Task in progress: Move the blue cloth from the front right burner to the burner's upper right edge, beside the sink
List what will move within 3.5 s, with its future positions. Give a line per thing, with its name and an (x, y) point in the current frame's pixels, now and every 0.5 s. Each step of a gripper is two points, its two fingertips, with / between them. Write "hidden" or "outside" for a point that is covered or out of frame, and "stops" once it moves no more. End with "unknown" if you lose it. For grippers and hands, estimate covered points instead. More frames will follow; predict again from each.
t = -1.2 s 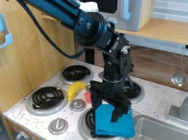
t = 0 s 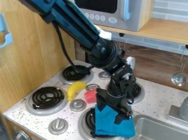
blue cloth: (114, 121) (116, 120) (117, 119) (123, 116) (132, 110) (142, 104) (130, 108) (118, 110)
black robot gripper: (100, 111)/(117, 124) (105, 112)/(120, 124) (109, 113)/(124, 124) (117, 111)/(132, 122) (128, 106)/(144, 117) (139, 102)/(155, 112) (130, 105)/(145, 116) (118, 107)/(133, 120)

